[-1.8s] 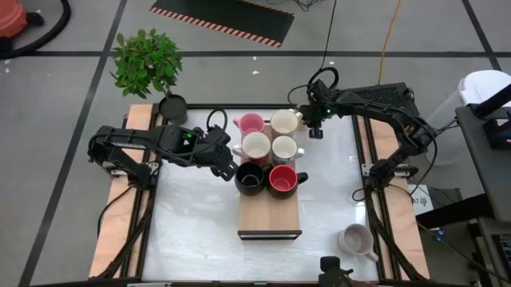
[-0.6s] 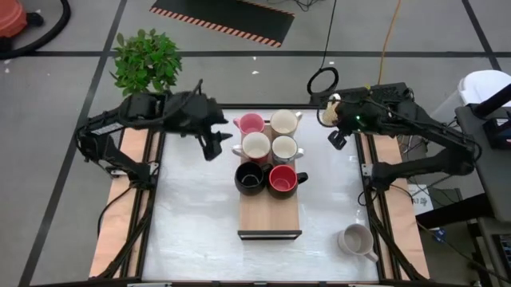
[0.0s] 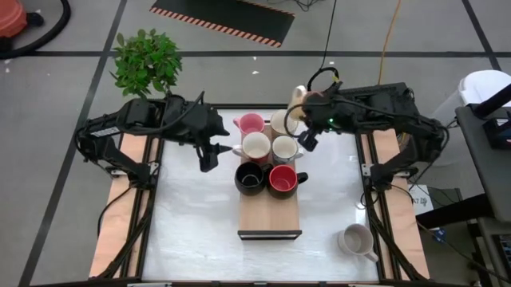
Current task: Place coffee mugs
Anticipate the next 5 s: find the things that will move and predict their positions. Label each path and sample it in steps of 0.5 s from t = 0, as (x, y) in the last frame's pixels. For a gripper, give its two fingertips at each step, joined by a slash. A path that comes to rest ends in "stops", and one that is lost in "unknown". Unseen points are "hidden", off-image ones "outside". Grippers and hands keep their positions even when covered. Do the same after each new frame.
waffle-patterned mug with pink rim: (303, 105) (272, 119) (253, 144) (239, 166) (241, 165) (243, 163) (243, 163) (239, 162) (235, 158) (242, 180) (255, 191)
robot's left gripper: (230, 134)/(232, 148) (226, 135)/(229, 148) (216, 132)/(216, 146) (218, 134)/(216, 158) (236, 144)/(233, 165) (241, 148)/(241, 156) (239, 154)/(238, 158) (231, 151)/(230, 156) (223, 147)/(223, 152) (224, 171)/(224, 176) (247, 193)/(247, 199)
robot's right gripper: (302, 117)/(302, 116) (272, 132)/(272, 131) (251, 169)/(251, 169) (244, 182)/(244, 181) (244, 180)/(244, 179) (253, 174)/(253, 173) (253, 177)/(253, 176) (258, 177)/(258, 170) (288, 156)/(288, 147) (306, 150)/(305, 140) (307, 155)/(305, 145)

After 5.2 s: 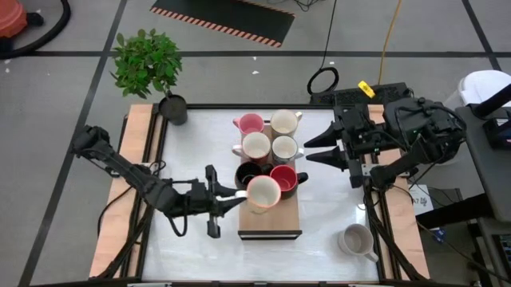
waffle-patterned mug with pink rim: (261, 194) (260, 203) (260, 195) (259, 200) (258, 206) stops
robot's left gripper: (246, 194)/(246, 199) (245, 203)/(245, 208) (245, 196)/(246, 201) (240, 202)/(240, 207) (239, 207)/(240, 211) (245, 210)/(245, 215) (249, 213)/(249, 219) (243, 200)/(247, 215) (240, 201)/(241, 208) (243, 197)/(244, 204) (241, 192)/(243, 197)
robot's right gripper: (307, 155)/(305, 145) (311, 152)/(310, 142) (318, 145)/(317, 135) (318, 147)/(317, 136) (318, 147)/(317, 136) (318, 147)/(317, 136) (318, 147)/(317, 136) (319, 150)/(318, 140) stops

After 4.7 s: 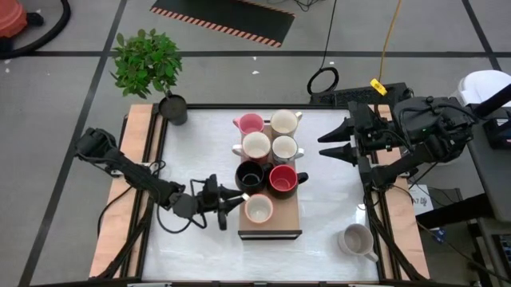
robot's left gripper: (244, 193)/(246, 199) (240, 194)/(240, 196) (236, 195)/(236, 195) (235, 203)/(236, 205) (228, 208)/(229, 211) (208, 187)/(208, 190) (196, 178)/(196, 181) (196, 184)/(196, 187) (199, 180)/(199, 183) (203, 167)/(203, 169) (203, 165)/(204, 167)
robot's right gripper: (319, 150)/(319, 141) (319, 150)/(319, 141) (320, 151)/(319, 141) (320, 152)/(319, 142) (329, 170)/(329, 163) (331, 226)/(334, 220) (357, 258)/(363, 254) (368, 262)/(379, 256) (366, 266)/(376, 256) (368, 261)/(377, 251) (371, 254)/(375, 247)

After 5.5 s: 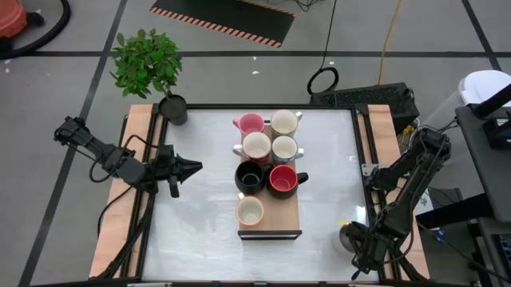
large gray mug: (351, 241) (335, 230) (318, 220) (302, 210) (295, 211) (289, 211) (283, 212) stops
robot's left gripper: (203, 165)/(204, 167) (203, 165)/(203, 168) (203, 165)/(203, 168) (202, 165)/(203, 168) (202, 166)/(203, 168) (202, 166)/(203, 168) (202, 166)/(203, 169) (203, 168)/(203, 170) (203, 165)/(204, 168) (199, 148)/(200, 151) (207, 155)/(207, 156)
robot's right gripper: (369, 257)/(370, 255) (364, 246)/(366, 244) (339, 237)/(340, 235) (322, 224)/(323, 222) (311, 223)/(312, 221) (306, 223)/(307, 220) (299, 226)/(301, 221) (304, 225)/(306, 217) (310, 198)/(311, 190) (319, 164)/(319, 163) (325, 151)/(325, 151)

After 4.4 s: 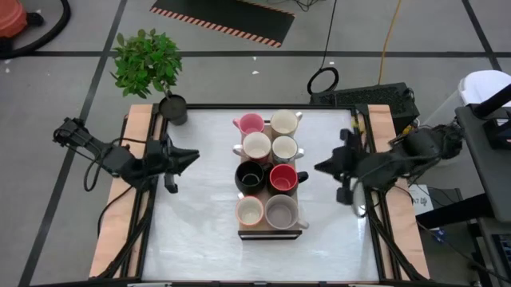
robot's left gripper: (200, 153)/(201, 156) (205, 151)/(206, 154) (210, 141)/(210, 141) (211, 133)/(211, 133) (216, 141)/(216, 141) (216, 144)/(216, 144) (206, 143)/(206, 143) (199, 146)/(199, 146) stops
robot's right gripper: (315, 168)/(315, 168) (324, 152)/(324, 152) (328, 147)/(328, 147) (324, 156)/(324, 156) (319, 168)/(319, 168) (318, 174)/(318, 174) (315, 177)/(315, 177) (314, 168)/(314, 168) (314, 168)/(314, 168) (314, 167)/(314, 167) (319, 165)/(319, 165)

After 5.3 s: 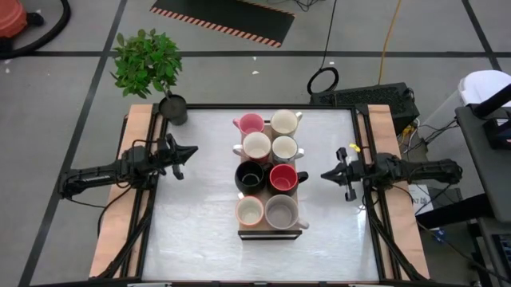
robot's left gripper: (198, 148)/(198, 148) (198, 148)/(198, 148) (199, 156)/(199, 156) (200, 166)/(200, 166) stops

